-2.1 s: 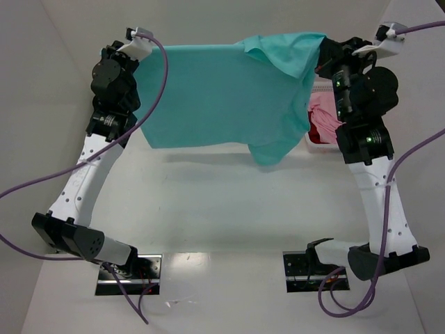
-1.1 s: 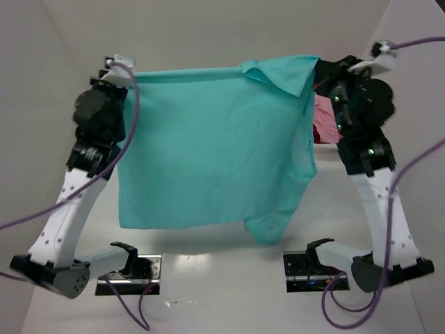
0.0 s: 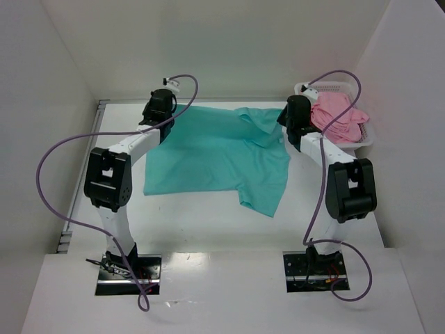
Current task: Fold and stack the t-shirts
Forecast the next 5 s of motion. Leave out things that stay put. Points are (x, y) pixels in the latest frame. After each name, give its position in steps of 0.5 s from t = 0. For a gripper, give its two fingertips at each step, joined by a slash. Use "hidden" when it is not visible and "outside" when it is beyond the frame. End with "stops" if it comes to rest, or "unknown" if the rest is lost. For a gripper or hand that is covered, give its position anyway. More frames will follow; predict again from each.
teal t-shirt: (221, 154) (222, 148) (223, 143) (224, 141) (224, 148) (224, 149) (224, 144) (224, 143) (224, 144) (223, 143) (223, 147)
robot's left gripper: (147, 106)/(147, 106) (150, 100)/(150, 100) (151, 100)/(151, 100) (151, 99)/(151, 99) (153, 123)/(153, 123) (153, 126)/(153, 126) (149, 103)/(149, 103) (149, 110)/(149, 110) (148, 106)/(148, 106) (147, 108)/(147, 108) (148, 113)/(148, 113)
robot's right gripper: (285, 114)/(285, 114) (283, 96)/(283, 96) (279, 88)/(279, 88) (276, 86)/(276, 86) (274, 111)/(274, 111) (276, 115)/(276, 115) (277, 99)/(277, 99) (274, 98)/(274, 98) (274, 93)/(274, 93) (275, 99)/(275, 99) (275, 99)/(275, 99)

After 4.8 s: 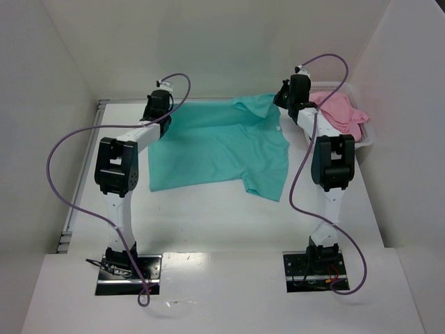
robot's left gripper: (147, 110)/(147, 110) (150, 121)/(150, 121) (154, 134)/(154, 134) (152, 137)/(152, 137) (153, 137)/(153, 138) (148, 131)/(161, 137) (146, 122)/(163, 127) (145, 118)/(165, 120) (146, 119)/(166, 121) (145, 120)/(166, 121) (154, 120)/(173, 122)
robot's right gripper: (275, 98)/(275, 98) (274, 107)/(274, 107) (275, 115)/(275, 115) (276, 120)/(276, 120) (274, 121)/(279, 123) (271, 122)/(277, 125) (269, 118)/(275, 120) (269, 127)/(275, 129) (265, 128)/(272, 132) (263, 131)/(263, 131) (264, 134)/(264, 134)

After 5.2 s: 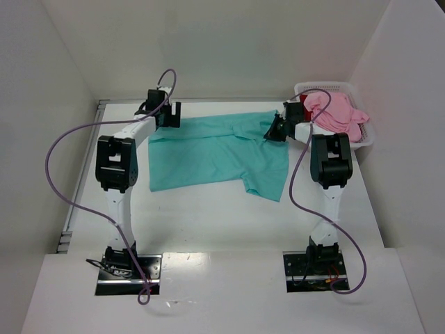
robot's left gripper: (159, 121)/(178, 123) (193, 114)/(211, 115) (194, 123)/(211, 122) (193, 123)/(210, 122) (194, 123)/(212, 122) (196, 120)/(214, 120) (198, 121)/(216, 122) (196, 121)/(214, 124) (190, 102)/(210, 106) (173, 97)/(196, 101) (175, 117)/(196, 116)
robot's right gripper: (264, 137)/(264, 137) (265, 138)/(265, 138) (265, 141)/(265, 141) (268, 141)/(268, 141) (269, 146)/(269, 146) (272, 137)/(272, 137) (274, 143)/(277, 145) (264, 129)/(283, 135) (246, 126)/(265, 126) (243, 137)/(261, 134) (243, 138)/(258, 135)

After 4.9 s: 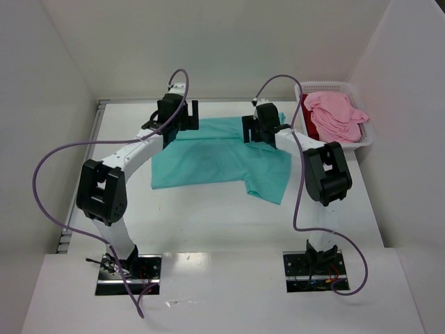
robot's left gripper: (174, 119)/(196, 120) (173, 128)/(192, 126) (178, 126)/(197, 124) (179, 127)/(198, 125) (180, 131)/(198, 129) (181, 130)/(199, 128) (180, 131)/(198, 129) (176, 129)/(194, 126) (170, 129)/(189, 125) (163, 131)/(181, 127) (157, 131)/(176, 128)
robot's right gripper: (244, 137)/(261, 135) (237, 141)/(251, 138) (242, 142)/(252, 139) (248, 141)/(249, 140) (247, 142)/(247, 142) (253, 136)/(253, 136) (244, 141)/(244, 141) (247, 152)/(253, 151) (243, 137)/(255, 135) (245, 130)/(258, 129) (251, 124)/(264, 125)

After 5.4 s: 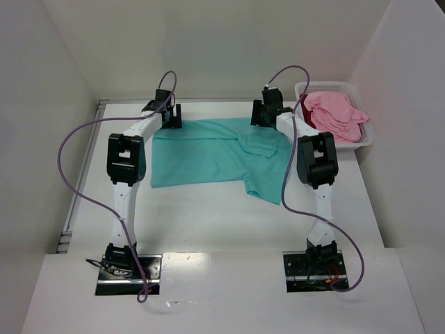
teal t-shirt: (226, 154) (223, 153) (221, 153) (220, 152) (220, 152) (221, 154) (222, 154) (222, 154) (222, 154) (220, 155) (218, 158)
robot's left gripper: (158, 128)/(177, 127) (156, 127)/(175, 127) (151, 125)/(170, 127) (146, 126)/(165, 128) (142, 126)/(161, 129) (154, 126)/(173, 130) (152, 127)/(171, 127) (163, 134)/(182, 133) (161, 132)/(180, 131) (157, 128)/(176, 128) (158, 127)/(176, 127)
robot's right gripper: (252, 123)/(265, 124) (252, 121)/(264, 123) (250, 124)/(261, 125) (257, 121)/(264, 123) (258, 121)/(265, 123) (256, 125)/(269, 127) (254, 120)/(267, 121) (254, 127)/(267, 128) (256, 132)/(267, 133) (258, 134)/(267, 134) (259, 142)/(266, 142)

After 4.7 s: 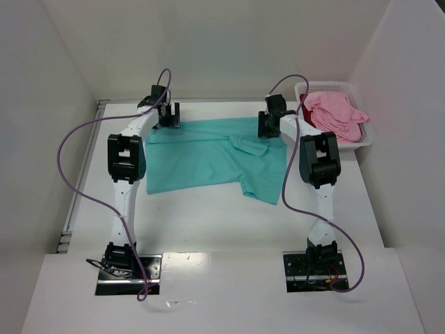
robot's left gripper: (157, 128)/(176, 127) (158, 126)/(176, 127) (155, 118)/(176, 118) (142, 137)/(161, 132) (142, 138)/(161, 132) (145, 139)/(163, 133) (145, 139)/(161, 134) (144, 141)/(153, 138) (148, 140)/(150, 140) (148, 140)/(150, 140) (145, 143)/(152, 141)
robot's right gripper: (259, 137)/(267, 137) (258, 144)/(266, 144) (256, 117)/(275, 118) (253, 127)/(271, 128) (255, 150)/(270, 153) (257, 153)/(266, 155) (259, 153)/(264, 154) (260, 153)/(261, 153) (263, 152)/(263, 152) (268, 150)/(268, 150) (266, 151)/(269, 151)

